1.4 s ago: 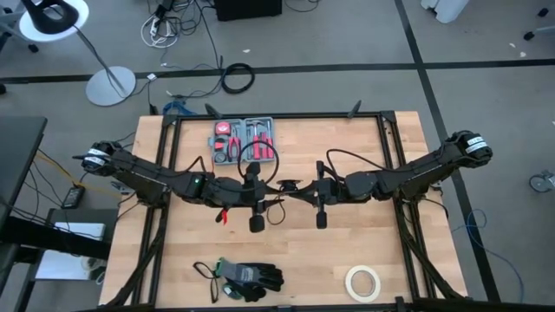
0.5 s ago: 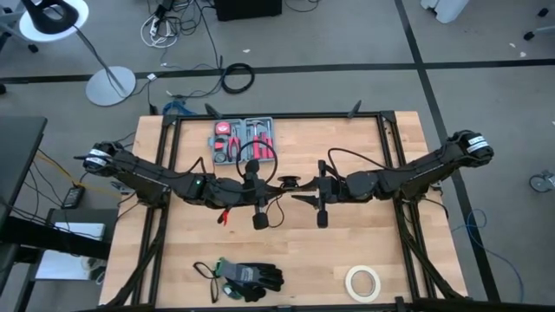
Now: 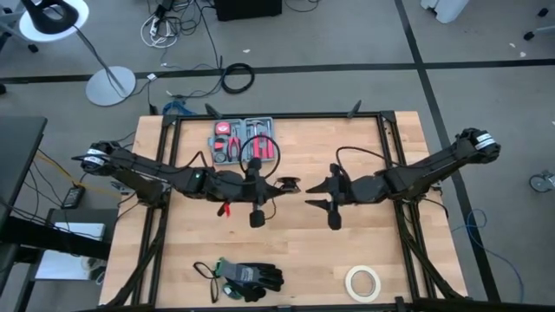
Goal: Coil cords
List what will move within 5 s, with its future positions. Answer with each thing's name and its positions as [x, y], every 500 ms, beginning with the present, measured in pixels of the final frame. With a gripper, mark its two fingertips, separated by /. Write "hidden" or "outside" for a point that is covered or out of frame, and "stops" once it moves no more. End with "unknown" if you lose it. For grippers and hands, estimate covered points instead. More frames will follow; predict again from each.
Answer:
black cord spool: [289, 185] [291, 181] [293, 177] [294, 177] [292, 182] [287, 186] [284, 189] [283, 194] stops
thin black cord: [272, 202] [276, 201] [279, 200] [281, 201] [290, 206] [303, 207] [297, 205] [281, 204] [277, 215] stops
robot's left gripper: [285, 192]/[285, 192] [288, 190]/[288, 190] [291, 187]/[291, 187] [291, 185]/[291, 185] [287, 193]/[287, 193] [283, 194]/[283, 194] [275, 197]/[275, 197] [279, 202]/[279, 202] [281, 200]/[281, 200] [281, 199]/[281, 199] [276, 195]/[276, 201]
robot's right gripper: [306, 202]/[306, 193] [288, 199]/[289, 191] [286, 192]/[288, 184] [286, 184]/[286, 183] [298, 188]/[298, 188] [304, 198]/[304, 197] [302, 200]/[303, 196] [292, 194]/[292, 190] [285, 190]/[285, 185] stops

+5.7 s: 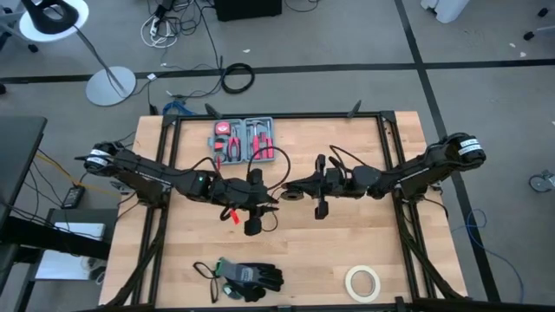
black cord spool: [291, 192] [293, 193] [294, 194] [294, 191] [295, 189] [296, 186] [298, 182] [301, 180] stops
thin black cord: [271, 212] [272, 211] [273, 211] [274, 206] [275, 201] [277, 197] [279, 197] stops
robot's left gripper: [279, 203]/[279, 209] [287, 199]/[288, 205] [288, 195]/[289, 202] [290, 192]/[291, 197] [289, 191]/[289, 191] [288, 189]/[288, 189] [289, 191]/[289, 191] [295, 187]/[295, 187] stops
robot's right gripper: [292, 184]/[292, 184] [291, 187]/[291, 187] [296, 185]/[296, 185] [295, 185]/[295, 185] [295, 187]/[296, 181] [307, 185]/[307, 177] [308, 195]/[309, 188] [296, 192]/[297, 185] [290, 190]/[292, 183] [290, 186]/[291, 179] [290, 182]/[290, 181]

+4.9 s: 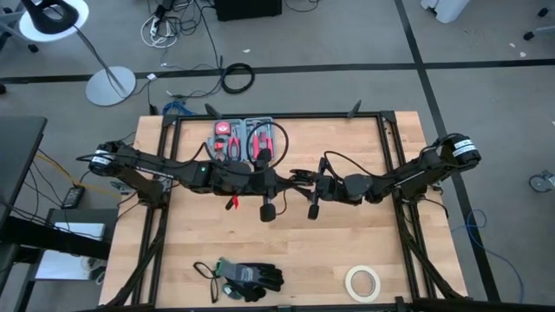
black cord spool: [300, 177] [300, 179] [294, 185] [290, 192] [294, 201] [298, 211] [297, 210] [291, 206] [290, 200] [296, 194] [301, 195]
thin black cord: [282, 196] [284, 195] [292, 201] [299, 206] [301, 211] [304, 216] [305, 216] [291, 218] [272, 219] [275, 208] [278, 209]
robot's left gripper: [297, 184]/[297, 184] [294, 186]/[294, 186] [285, 192]/[285, 192] [286, 203]/[286, 203] [287, 219]/[287, 219] [290, 219]/[290, 219] [289, 216]/[289, 216] [282, 206]/[282, 208] [275, 204]/[275, 207] [281, 197]/[282, 200] [289, 195]/[290, 199]
robot's right gripper: [290, 184]/[291, 179] [294, 184]/[294, 184] [310, 199]/[310, 198] [306, 197]/[306, 193] [308, 210]/[309, 204] [294, 208]/[294, 203] [291, 206]/[291, 205] [293, 202]/[293, 202] [290, 189]/[290, 189] [304, 184]/[304, 184] [307, 185]/[307, 185]

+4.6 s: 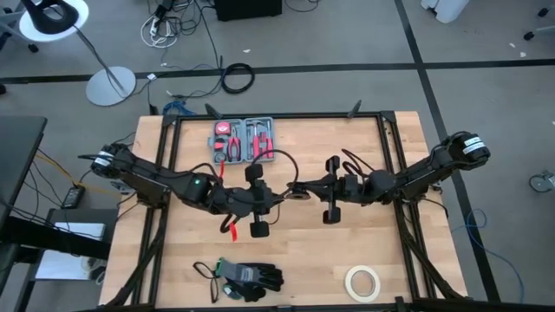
black cord spool: [297, 193] [302, 196] [305, 197] [305, 194] [304, 190] [302, 186] [302, 192] [308, 196] [310, 194] [309, 194] [305, 198]
thin black cord: [276, 206] [279, 209] [281, 211] [281, 208] [281, 205] [279, 201] [278, 205] [283, 205] [287, 206] [290, 210] [299, 218]
robot's left gripper: [284, 197]/[284, 199] [293, 195]/[293, 200] [297, 201]/[297, 205] [298, 196]/[299, 203] [299, 191]/[299, 192] [297, 192]/[297, 192] [295, 197]/[295, 197] [300, 203]/[300, 203] [304, 198]/[304, 198] [304, 198]/[304, 198] [297, 202]/[297, 202]
robot's right gripper: [304, 184]/[304, 184] [309, 184]/[309, 184] [311, 189]/[311, 189] [309, 188]/[309, 188] [307, 187]/[307, 185] [308, 195]/[309, 183] [318, 196]/[318, 183] [312, 208]/[311, 197] [299, 206]/[298, 195] [296, 201]/[296, 201] [311, 210]/[311, 209]

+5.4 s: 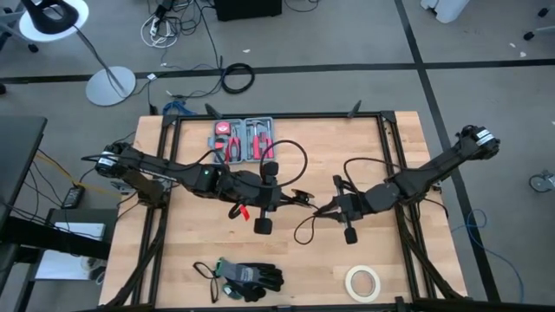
black cord spool: [302, 198] [301, 207] [300, 209] [298, 210] [297, 212] [295, 214] [293, 215] [290, 215] [287, 215] [290, 215] [293, 214]
thin black cord: [306, 225] [305, 227] [314, 222] [315, 223] [316, 224] [317, 224] [317, 222] [315, 227] [313, 232] stops
robot's left gripper: [294, 202]/[294, 202] [295, 215]/[295, 215] [293, 216]/[293, 216] [291, 218]/[291, 218] [292, 218]/[292, 218] [291, 220]/[291, 220] [290, 221]/[290, 221] [283, 222]/[283, 222] [281, 222]/[281, 222] [282, 222]/[282, 222] [286, 220]/[286, 220]
robot's right gripper: [314, 216]/[314, 216] [313, 217]/[313, 215] [314, 222]/[311, 213] [313, 221]/[310, 212] [311, 222]/[307, 213] [318, 224]/[313, 215] [324, 224]/[318, 215] [324, 222]/[323, 214] [316, 222]/[317, 213] [292, 213]/[293, 205] [288, 212]/[289, 204]

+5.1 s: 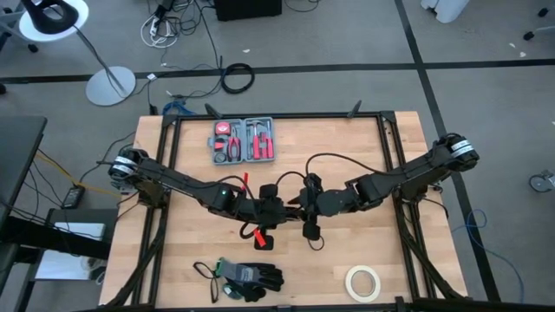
black cord spool: [293, 213] [291, 211] [290, 211] [296, 214] [303, 218] [304, 212] [304, 207] [305, 201] [304, 197] stops
thin black cord: [311, 231] [310, 230] [288, 224] [286, 224] [284, 223] [284, 219] [283, 215] [283, 211] [281, 208] [285, 201] [284, 202]
robot's left gripper: [287, 220]/[287, 220] [286, 217]/[286, 217] [281, 212]/[281, 214] [279, 207]/[279, 209] [293, 232]/[293, 233] [290, 222]/[290, 224] [293, 206]/[294, 211] [295, 201]/[296, 209] stops
robot's right gripper: [288, 212]/[289, 204] [289, 207]/[289, 207] [289, 208]/[289, 208] [294, 208]/[294, 208] [306, 211]/[306, 211] [314, 203]/[314, 203] [312, 196]/[312, 196] [312, 195]/[312, 195] [311, 189]/[311, 189] stops

